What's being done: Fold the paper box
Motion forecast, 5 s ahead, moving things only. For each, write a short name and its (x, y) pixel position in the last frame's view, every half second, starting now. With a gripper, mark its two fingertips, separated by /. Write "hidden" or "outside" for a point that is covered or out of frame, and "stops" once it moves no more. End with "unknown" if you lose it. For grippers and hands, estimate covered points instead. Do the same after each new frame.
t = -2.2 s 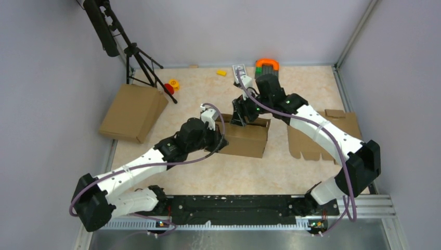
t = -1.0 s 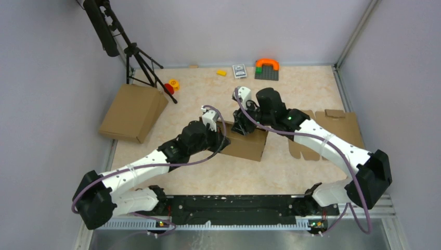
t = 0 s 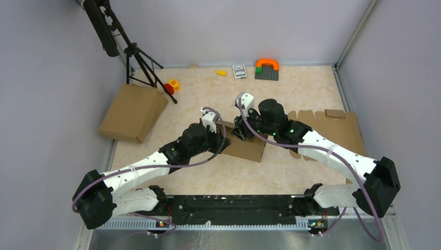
robot's left gripper: (230, 142)/(230, 142) (230, 141)/(230, 141) (230, 141)/(230, 141) (230, 141)/(230, 141) (229, 142)/(229, 142) (223, 130)/(223, 130) (205, 115)/(205, 115) (204, 124)/(204, 124) (205, 123)/(205, 123) (213, 123)/(213, 123) (215, 122)/(215, 122)
robot's right gripper: (231, 131)/(236, 125) (231, 131)/(237, 125) (231, 132)/(237, 125) (231, 134)/(238, 126) (231, 135)/(238, 126) (231, 134)/(238, 126) (231, 134)/(238, 126) (231, 134)/(238, 126) (228, 137)/(239, 125) (229, 138)/(241, 126) (248, 130)/(256, 127)

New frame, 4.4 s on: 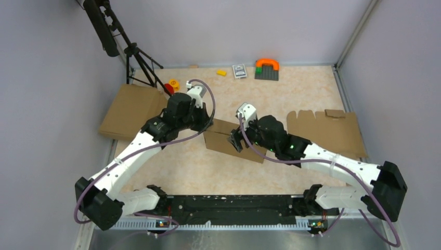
robot's left gripper: (212, 122)/(212, 122) (215, 122)/(215, 122) (215, 122)/(215, 122) (216, 122)/(216, 122) (216, 122)/(216, 122) (216, 122)/(216, 122) (216, 123)/(216, 123) (216, 123)/(216, 123) (210, 118)/(210, 118) (210, 121)/(210, 121) (199, 124)/(206, 125)
robot's right gripper: (229, 138)/(241, 126) (241, 132)/(252, 126) (261, 124)/(261, 124) (255, 139)/(255, 139) (255, 132)/(255, 132) (257, 136)/(257, 136) (259, 131)/(259, 131) (260, 131)/(260, 131) (259, 126)/(259, 126) (259, 131)/(259, 131) (262, 126)/(269, 128)

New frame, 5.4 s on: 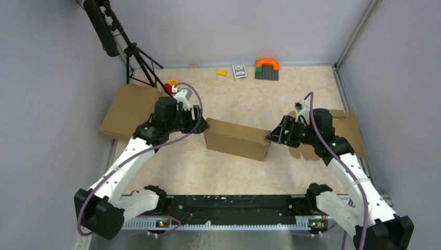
brown cardboard box: (238, 140) (236, 135) (239, 123) (240, 128) (239, 127) (235, 118) (235, 118) (235, 117) (219, 111) (171, 102) (142, 107)
robot's left gripper: (198, 125)/(209, 125) (206, 121)/(210, 121) (207, 117)/(210, 117) (202, 136)/(215, 138) (209, 153)/(213, 153) (211, 138)/(214, 138) (197, 123)/(211, 120) (206, 127)/(214, 123) (195, 122)/(200, 120) (152, 121)/(157, 118) (125, 131)/(128, 129)
robot's right gripper: (266, 137)/(276, 139) (263, 133)/(268, 135) (265, 115)/(270, 115) (266, 134)/(275, 133) (270, 151)/(271, 151) (267, 130)/(269, 130) (260, 113)/(274, 118) (253, 115)/(260, 119) (242, 104)/(246, 106) (196, 87)/(199, 87) (160, 83)/(162, 83)

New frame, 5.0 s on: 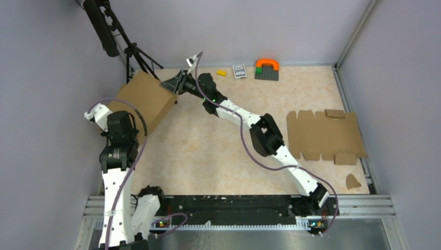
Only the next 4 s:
brown cardboard box: (140, 107) (132, 115) (132, 115) (126, 116) (116, 114) stops
robot's left gripper: (123, 132)/(126, 129) (112, 136)/(120, 125) (110, 124)/(123, 110) (167, 121)/(167, 121) (156, 115)/(156, 115) (168, 102)/(168, 102) (167, 120)/(185, 117) (151, 126)/(170, 122) (150, 122)/(167, 118)
robot's right gripper: (159, 85)/(161, 85) (143, 97)/(154, 96) (166, 76)/(179, 76) (219, 80)/(234, 79) (245, 96)/(262, 93) (262, 111)/(282, 107) (289, 114)/(310, 118) (296, 127)/(316, 131) (299, 121)/(316, 123)

